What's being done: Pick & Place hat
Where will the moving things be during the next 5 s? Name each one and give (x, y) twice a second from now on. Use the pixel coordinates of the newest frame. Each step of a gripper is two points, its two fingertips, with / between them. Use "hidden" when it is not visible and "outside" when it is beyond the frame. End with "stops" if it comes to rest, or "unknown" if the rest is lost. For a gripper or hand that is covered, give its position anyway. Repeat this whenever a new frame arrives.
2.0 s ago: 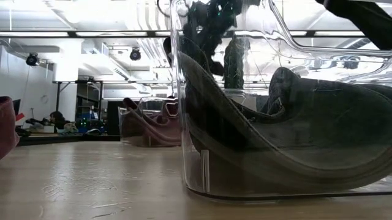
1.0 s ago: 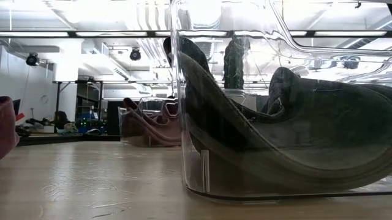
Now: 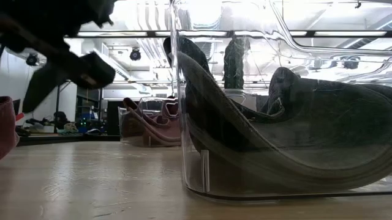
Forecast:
maroon cap: (5, 126) (4, 122) (43, 66) (40, 11) (77, 3) (69, 6) (79, 7) (107, 22) (142, 59) (147, 88) (150, 104)
robot's left gripper: (25, 100)/outside (4, 122)/outside (41, 46)/(40, 45) outside outside outside outside outside outside stops
robot's right gripper: outside outside outside outside outside outside outside outside (182, 41)/(182, 41) (179, 67)/(184, 71) (169, 44)/(182, 57)

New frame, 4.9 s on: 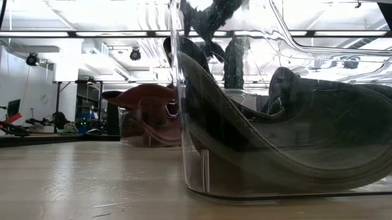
maroon cap: (150, 104) (150, 104) (151, 103) (152, 105) (154, 110) (157, 114) stops
robot's right gripper: (169, 50)/(184, 64) (173, 53)/(182, 66) (174, 76)/(180, 83) (179, 66)/(179, 66) (184, 67)/(185, 67) (189, 92)/(189, 92) (184, 88)/(185, 89) (173, 74)/(183, 82) (163, 54)/(170, 63) (169, 31)/(169, 31) outside

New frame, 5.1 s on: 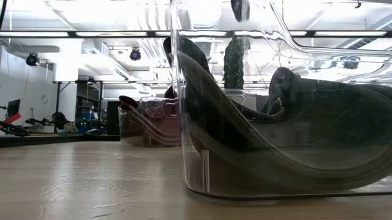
robot's left gripper: outside outside outside outside outside (102, 3)/(102, 3) (92, 24)/(92, 24) (85, 22)/(85, 22) (77, 35)/(77, 35) (76, 40)/(76, 40) (76, 40)/(76, 40)
robot's right gripper: outside outside (258, 12)/(258, 12) (277, 18)/(277, 18) (302, 18)/(302, 18) (313, 34)/(313, 34) (320, 36)/(320, 36) (326, 31)/(326, 31) (325, 39)/(325, 39) (324, 42)/(324, 42) (324, 42)/(324, 42)

